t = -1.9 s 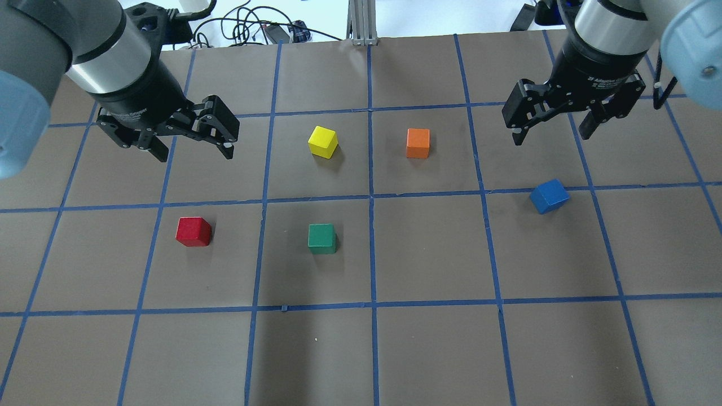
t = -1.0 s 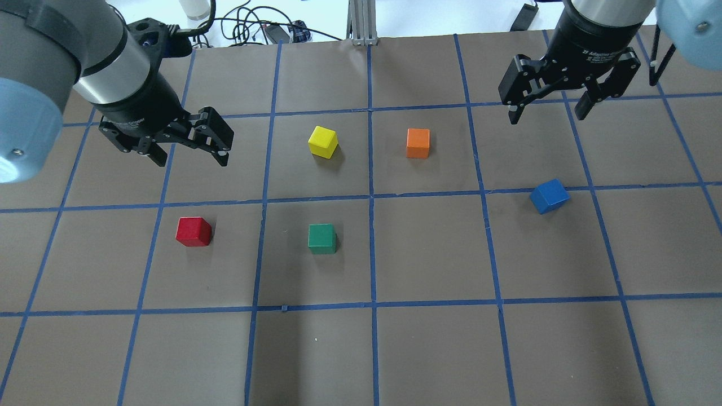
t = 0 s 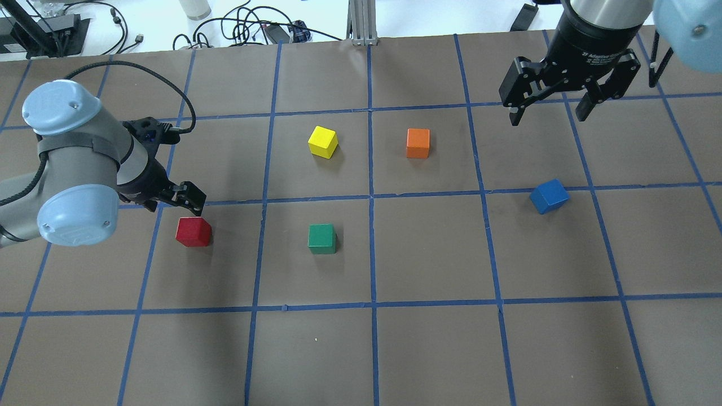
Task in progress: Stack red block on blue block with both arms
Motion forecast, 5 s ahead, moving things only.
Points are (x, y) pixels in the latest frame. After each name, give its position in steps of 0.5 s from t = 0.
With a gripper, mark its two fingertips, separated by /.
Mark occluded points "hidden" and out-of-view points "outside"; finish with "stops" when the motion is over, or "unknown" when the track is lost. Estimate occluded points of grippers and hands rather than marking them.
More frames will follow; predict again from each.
red block: (194, 231) (194, 231) (191, 229) (209, 202) (251, 161) (327, 165) (398, 194) (407, 210) stops
robot's left gripper: (157, 208)/(199, 211) (170, 226)/(209, 229) (174, 232)/(198, 234) (172, 205)/(196, 207) (247, 158)/(272, 158) (343, 167)/(368, 167) (390, 198)/(415, 199) (394, 208)/(419, 209) (366, 186)/(410, 185) (253, 126)/(302, 121) (158, 110)/(212, 104)
robot's right gripper: (515, 120)/(576, 116) (516, 121)/(577, 117) (516, 121)/(578, 117) (516, 121)/(577, 117) (516, 121)/(577, 117) (515, 121)/(576, 117) (516, 121)/(577, 117) (516, 120)/(577, 116) (514, 124)/(574, 120) (471, 148)/(528, 151) (417, 181)/(466, 188)

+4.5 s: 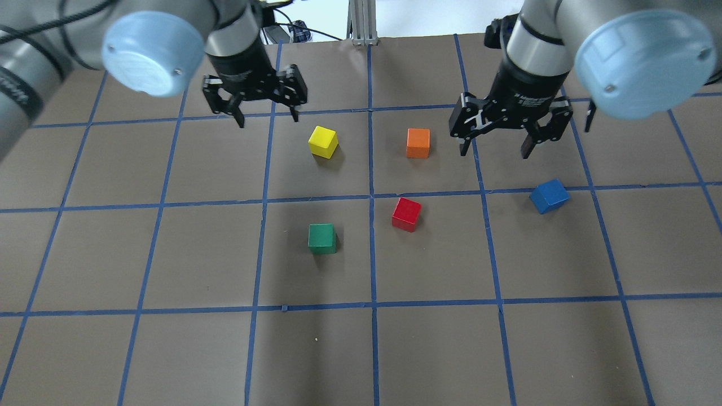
red block: (406, 214) (406, 214) (406, 214) (410, 211) (415, 208) (440, 199) (504, 179) (533, 176) (546, 182) (559, 187) (564, 188)
robot's left gripper: (245, 124)/(294, 119) (155, 110)/(210, 104) (146, 119)/(202, 115) (147, 122)/(202, 119) (147, 122)/(202, 119) (147, 122)/(202, 119) (148, 123)/(203, 120) (151, 128)/(205, 125) stops
robot's right gripper: (466, 151)/(523, 153) (415, 182)/(463, 190) (390, 191)/(431, 204) (388, 199)/(426, 212) (395, 208)/(424, 219) (420, 195)/(444, 200) (486, 173)/(514, 173) (539, 176)/(565, 170) (546, 187)/(569, 179) stops

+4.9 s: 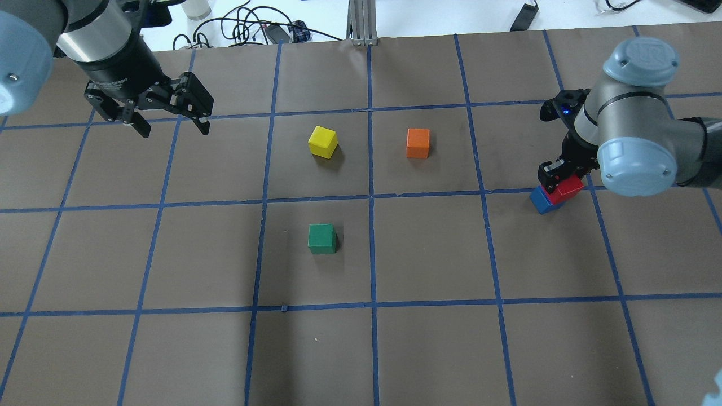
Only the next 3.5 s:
robot's left gripper: (151, 133)/(205, 130) (151, 133)/(205, 130) (151, 133)/(206, 130) (153, 134)/(207, 131) (154, 134)/(208, 131) (157, 133)/(212, 129) (166, 133)/(221, 130) (166, 132)/(221, 130)
robot's right gripper: (550, 188)/(573, 179) (549, 190)/(573, 181) (545, 180)/(585, 166) (538, 133)/(585, 120) (497, 118)/(552, 109) (478, 113)/(537, 107) (471, 101)/(530, 98) (472, 102)/(531, 99)

